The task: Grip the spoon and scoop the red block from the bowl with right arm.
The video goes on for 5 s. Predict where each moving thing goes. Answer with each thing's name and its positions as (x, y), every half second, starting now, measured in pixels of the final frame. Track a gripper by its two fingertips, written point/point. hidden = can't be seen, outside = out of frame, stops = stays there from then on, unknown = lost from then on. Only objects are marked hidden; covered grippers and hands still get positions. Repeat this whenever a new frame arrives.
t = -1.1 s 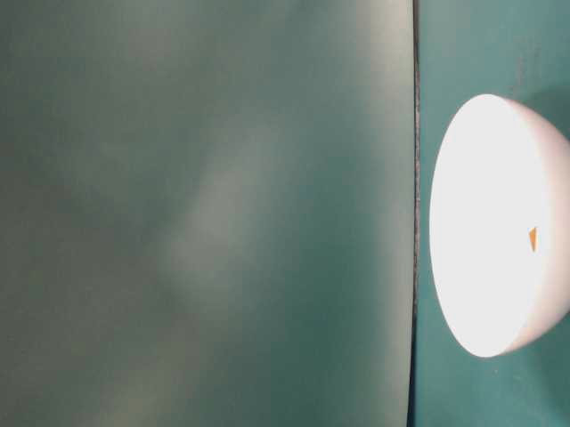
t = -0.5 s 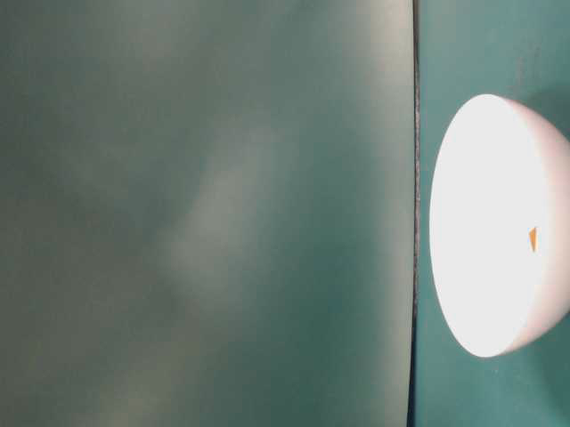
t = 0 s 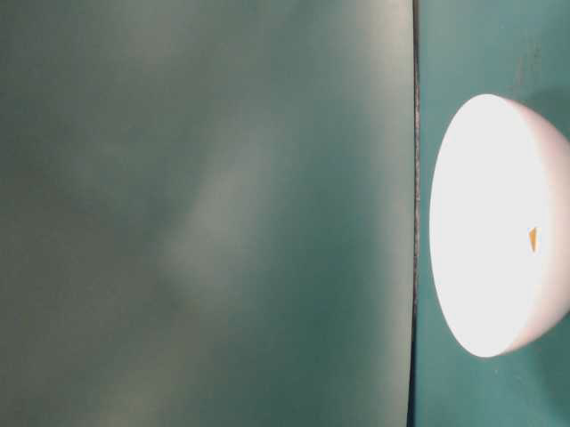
pink plastic spoon: hidden hidden hidden hidden hidden (464, 109) (496, 145) (498, 164) (494, 197) (471, 202) (443, 198)
small red block: (541, 240) (541, 240) (541, 240) (541, 240) (541, 240) (541, 240) (538, 242) (530, 258) (520, 292) (489, 290) (453, 276)
black robot gripper: outside outside outside outside outside (412, 40)/(417, 35) (439, 102)/(443, 95) (447, 127)/(451, 121) (447, 158)/(451, 151) (429, 158)/(433, 151) (406, 150)/(411, 143)

